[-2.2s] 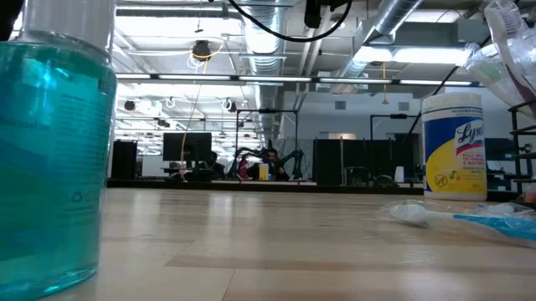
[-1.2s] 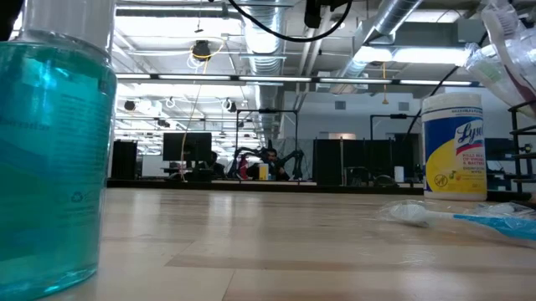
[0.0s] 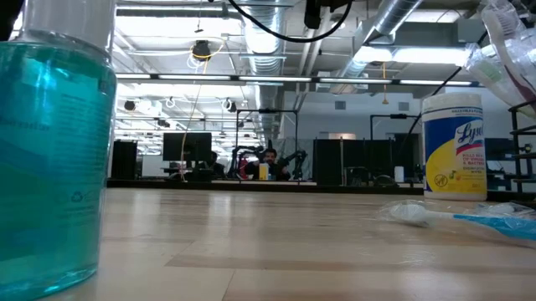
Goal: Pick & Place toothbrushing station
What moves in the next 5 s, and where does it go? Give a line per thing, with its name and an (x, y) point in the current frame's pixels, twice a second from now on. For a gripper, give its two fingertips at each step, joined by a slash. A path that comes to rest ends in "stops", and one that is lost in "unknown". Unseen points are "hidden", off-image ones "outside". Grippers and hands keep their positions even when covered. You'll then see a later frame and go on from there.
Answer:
wrapped blue and white toothbrush: (471, 221) (471, 221) (471, 221) (471, 221) (471, 221) (471, 221) (474, 221) (459, 167) (440, 100) (420, 32) hidden
robot's left gripper: outside outside outside (395, 117)/(400, 111) (386, 193)/(390, 193) (384, 218)/(388, 220) (392, 235)/(392, 236) (398, 159)/(398, 159) (391, 9)/(391, 9) outside outside

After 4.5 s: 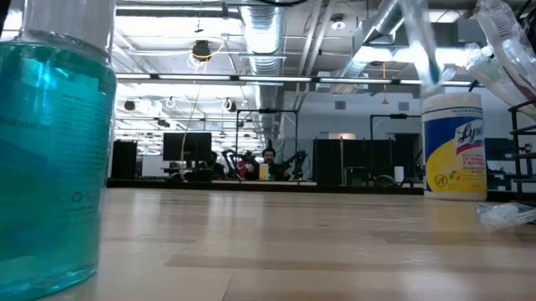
wrapped blue and white toothbrush: (420, 32) hidden hidden hidden hidden hidden (409, 5) hidden hidden hidden hidden

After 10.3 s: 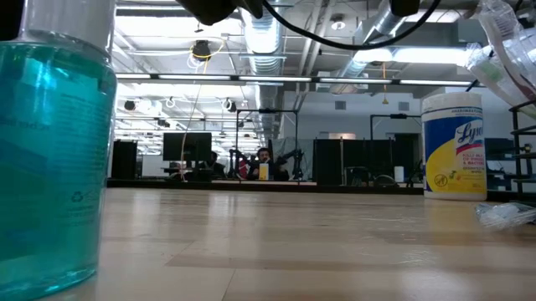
robot's left gripper: outside outside outside outside (523, 89)/outside (484, 137)/(513, 127) (461, 195)/(505, 194) (452, 222)/(495, 228) (473, 211)/(510, 211) (485, 218)/(531, 217) (490, 237)/(497, 237)

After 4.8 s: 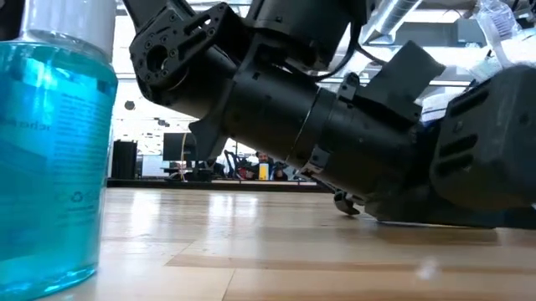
wrapped teal and white toothbrush: hidden hidden (425, 159) (359, 77) (368, 25) (374, 22) (376, 21) (374, 18) (369, 17) (367, 16) (375, 15)
robot's left gripper: (496, 231)/outside (443, 227)/(444, 227) (408, 130)/(408, 130) outside outside outside outside outside outside outside outside

